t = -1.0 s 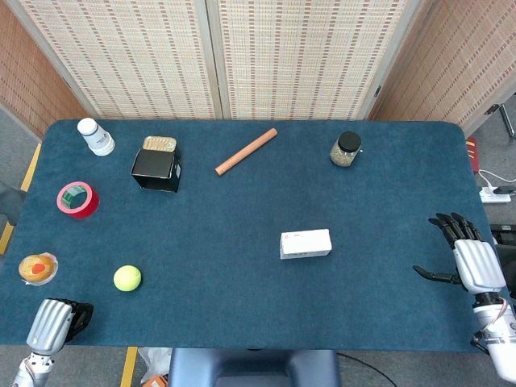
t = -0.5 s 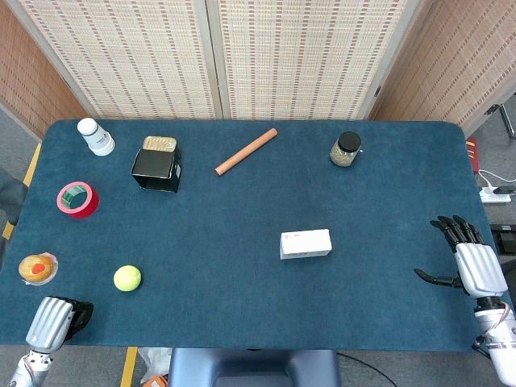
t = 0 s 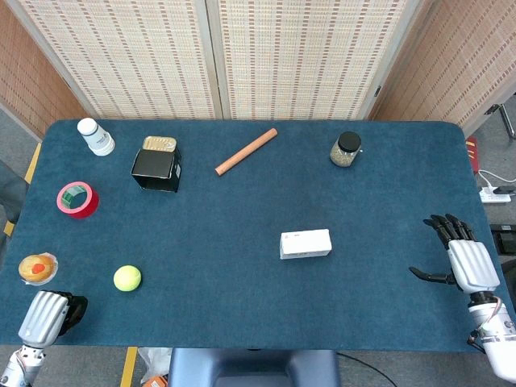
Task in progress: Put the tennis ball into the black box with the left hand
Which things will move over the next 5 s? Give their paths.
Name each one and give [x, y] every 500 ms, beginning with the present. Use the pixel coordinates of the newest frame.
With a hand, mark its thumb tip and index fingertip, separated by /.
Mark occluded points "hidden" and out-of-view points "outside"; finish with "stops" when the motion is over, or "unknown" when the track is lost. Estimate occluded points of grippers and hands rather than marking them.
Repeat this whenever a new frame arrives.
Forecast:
yellow tennis ball: [127, 278] [127, 278] [127, 278] [127, 278] [127, 278] [127, 278] [127, 278] [133, 265] [141, 250] [149, 230] [155, 223]
left hand: [82, 303]/[74, 308] [82, 305]/[75, 258] [81, 306]/[81, 298] [80, 313]/[73, 317] [101, 320]/[94, 325] [120, 309]/[114, 317] [134, 302]/[127, 309] [139, 287]/[132, 293] [151, 267]/[145, 274] [159, 247]/[153, 252] [167, 238]/[160, 242]

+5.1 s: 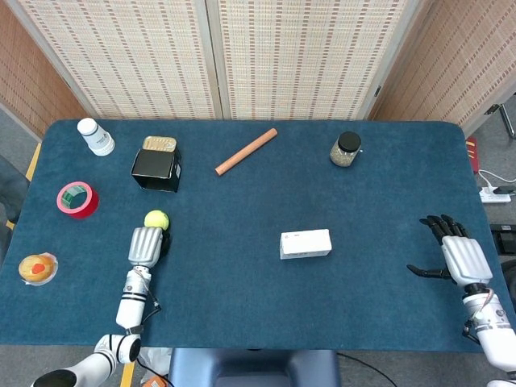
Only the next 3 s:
yellow tennis ball: [156, 222] [166, 194] [154, 175] stops
left hand: [169, 236]/[161, 240] [175, 221]/[167, 223] [177, 214]/[167, 184] [160, 226]/[149, 195] [107, 252]/[97, 224] [31, 298]/[27, 296] [36, 298]/[32, 294]

